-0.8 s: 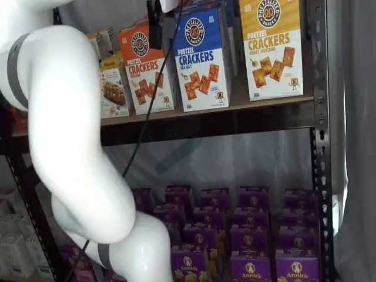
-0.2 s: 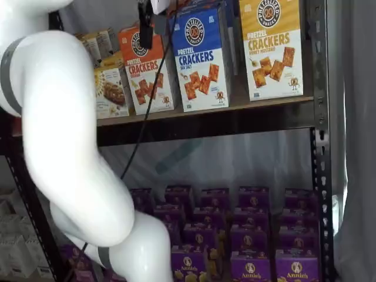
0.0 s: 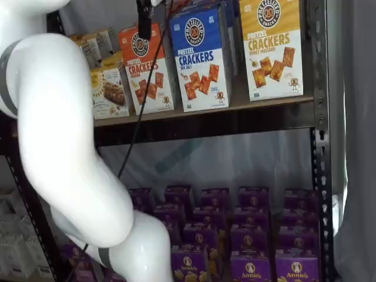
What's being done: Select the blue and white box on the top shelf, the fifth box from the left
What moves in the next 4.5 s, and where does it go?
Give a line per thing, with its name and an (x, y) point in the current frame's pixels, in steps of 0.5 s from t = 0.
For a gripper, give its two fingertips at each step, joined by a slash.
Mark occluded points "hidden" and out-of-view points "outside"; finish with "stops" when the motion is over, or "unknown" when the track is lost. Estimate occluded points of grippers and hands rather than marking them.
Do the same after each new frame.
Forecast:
blue and white pretzel crackers box: (201, 59) (201, 59) (201, 59) (201, 59) (201, 59) (200, 59) (200, 60) (200, 60) (196, 58) (188, 62)
robot gripper: (145, 39)/(150, 37) (154, 23)/(159, 22) (176, 26)/(180, 25) (180, 31)/(184, 29) (184, 35)/(188, 33) (189, 40)/(193, 38) (189, 40)/(192, 38) (189, 40)/(192, 38) (185, 36)/(189, 35) (177, 39)/(181, 37)

